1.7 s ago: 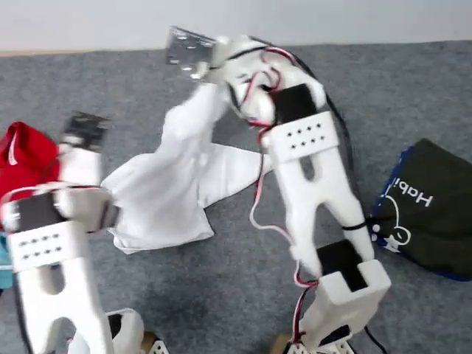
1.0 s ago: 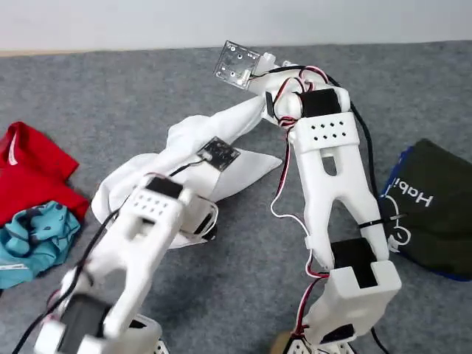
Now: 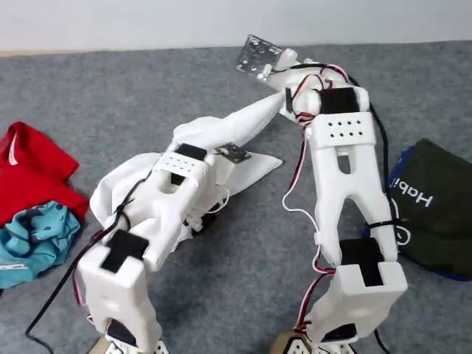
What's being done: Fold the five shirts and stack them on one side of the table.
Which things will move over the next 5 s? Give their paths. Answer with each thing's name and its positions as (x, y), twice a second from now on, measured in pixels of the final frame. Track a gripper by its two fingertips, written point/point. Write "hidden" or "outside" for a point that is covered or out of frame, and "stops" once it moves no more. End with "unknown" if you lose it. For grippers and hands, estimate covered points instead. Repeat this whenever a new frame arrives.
white printed T-shirt: (181, 176) (198, 152) (206, 157) (220, 211) (222, 212) (236, 205) (262, 214) (246, 212) (230, 210) (219, 203) (226, 175)
left gripper: (199, 231)/(192, 227) (136, 153)/(129, 152) (87, 105)/(80, 105) outside outside outside (16, 199)/(6, 196) (31, 183)/(21, 180) (45, 166)/(36, 164) (62, 146)/(54, 143) (87, 107)/(79, 104)
right gripper: (283, 99)/(288, 94) (307, 84)/(314, 77) (359, 94)/(367, 85) (438, 160)/(442, 148) (469, 184)/(471, 171) (469, 175)/(471, 161) (470, 161)/(471, 148) (438, 145)/(443, 130) (406, 129)/(414, 112) (377, 107)/(387, 90) (359, 62)/(368, 47)

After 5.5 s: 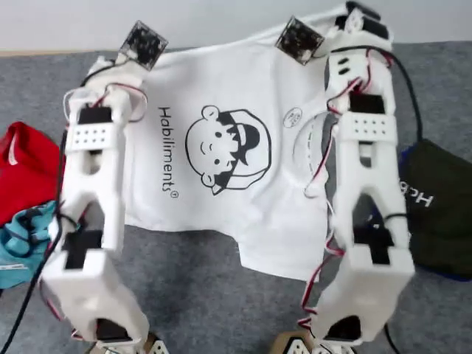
white printed T-shirt: (232, 146) (233, 162) (234, 177) (235, 188) (240, 197) (240, 201) (223, 164) (189, 130) (145, 161) (175, 168) (199, 172)
left gripper: (112, 68)/(105, 65) (117, 99)/(110, 97) (122, 131)/(116, 129) (124, 149)/(118, 148) (133, 190)/(125, 190) (134, 199)/(127, 199) (92, 86)/(84, 84) (45, 9)/(34, 5) (42, 7)/(31, 2) (119, 11)/(109, 7) (153, 51)/(145, 48)
right gripper: (341, 16)/(348, 4) (335, 60)/(341, 51) (328, 104)/(335, 98) (327, 139)/(333, 133) (329, 181)/(336, 176) (327, 214)/(334, 210) (354, 112)/(363, 102) (403, 43)/(418, 27) (433, 61)/(451, 51) (435, 98)/(456, 91) (377, 144)/(399, 140)

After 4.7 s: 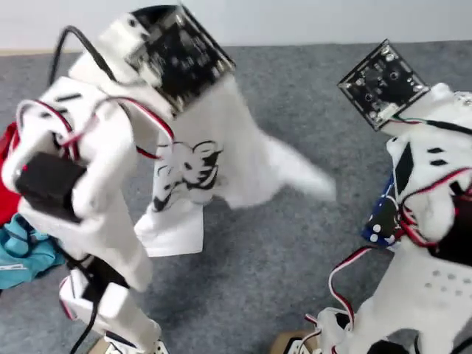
white printed T-shirt: (206, 164) (194, 178) (181, 193) (171, 204) (171, 204) (171, 204) (171, 203) (169, 194) (167, 186) (176, 169) (213, 156)
left gripper: (171, 15)/(162, 10) (141, 75)/(133, 73) (110, 136)/(103, 136) (86, 184)/(80, 186) (86, 184)/(80, 186) (85, 185)/(79, 186) (84, 180)/(78, 182) (82, 156)/(76, 157) (81, 132)/(74, 132) (64, 94)/(56, 92) (31, 74)/(20, 68)
right gripper: (428, 118)/(450, 111) (344, 161)/(364, 160) (260, 205)/(279, 209) (192, 238)/(209, 245) (182, 233)/(198, 240) (170, 245)/(186, 253) (186, 232)/(199, 237) (208, 203)/(219, 204) (230, 174)/(238, 170) (284, 126)/(292, 117) (381, 98)/(400, 69)

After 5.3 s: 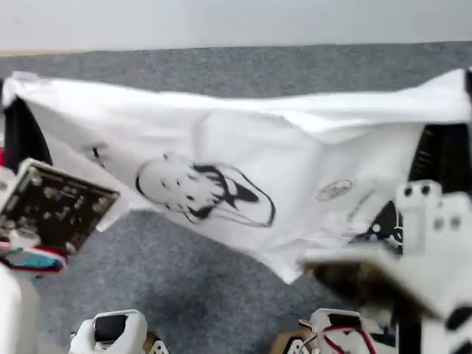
white printed T-shirt: (247, 162) (240, 235) (243, 230) (227, 193) (229, 173) (235, 167) (241, 197) (241, 212) (242, 215) (243, 218) (241, 220)
left gripper: (16, 97)/(4, 85) (37, 176)/(24, 164) (77, 170)/(66, 160) (99, 109)/(91, 105) (106, 85)/(99, 82) (122, 98)/(115, 96) (137, 155)/(131, 156) (136, 180)/(129, 181) (138, 194)/(129, 195) (139, 209)/(130, 209) (133, 221)/(112, 218)
right gripper: (434, 124)/(467, 71) (447, 225)/(471, 192) (398, 155)/(413, 120) (351, 77)/(361, 65) (328, 43)/(335, 27) (323, 34)/(330, 17) (331, 95)/(340, 85) (343, 175)/(351, 168) (327, 220)/(334, 216) (310, 265)/(318, 263) (306, 271)/(322, 271)

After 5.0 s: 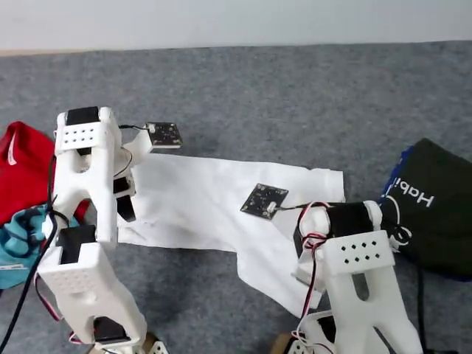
left gripper: (133, 221)/(112, 218) (132, 227)/(113, 223) (131, 221)/(122, 221) (131, 236)/(122, 236) (131, 244)/(122, 244) (128, 223)/(120, 222) (116, 208)/(109, 207) (109, 208)/(103, 206) (109, 208)/(103, 206) (140, 215)/(133, 212) (216, 231)/(209, 227)
right gripper: (306, 271)/(322, 271) (303, 258)/(322, 258) (301, 253)/(319, 253) (301, 253)/(319, 253) (301, 252)/(319, 252) (298, 250)/(316, 247) (286, 253)/(304, 249) (288, 258)/(303, 253) (295, 254)/(308, 250) (324, 236)/(338, 234) (401, 220)/(413, 221)

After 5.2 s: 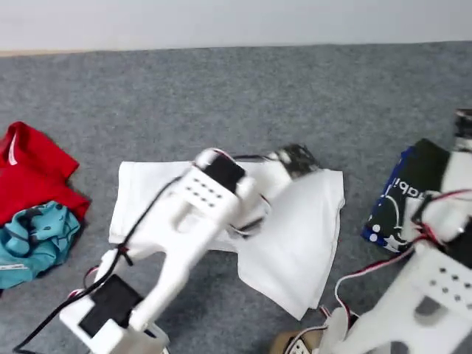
white printed T-shirt: (239, 221) (239, 221) (239, 220) (236, 216) (229, 207) stops
left gripper: (246, 237)/(239, 233) (267, 273)/(260, 261) (277, 295)/(273, 280) (284, 277)/(280, 272) (282, 239)/(277, 233) (273, 207)/(263, 198) (244, 185)/(228, 175) (185, 178)/(163, 169) (145, 184)/(119, 176) (139, 202)/(116, 194) (140, 206)/(122, 199)
right gripper: (431, 214)/(442, 215) (426, 237)/(437, 239) (426, 242)/(437, 244) stops

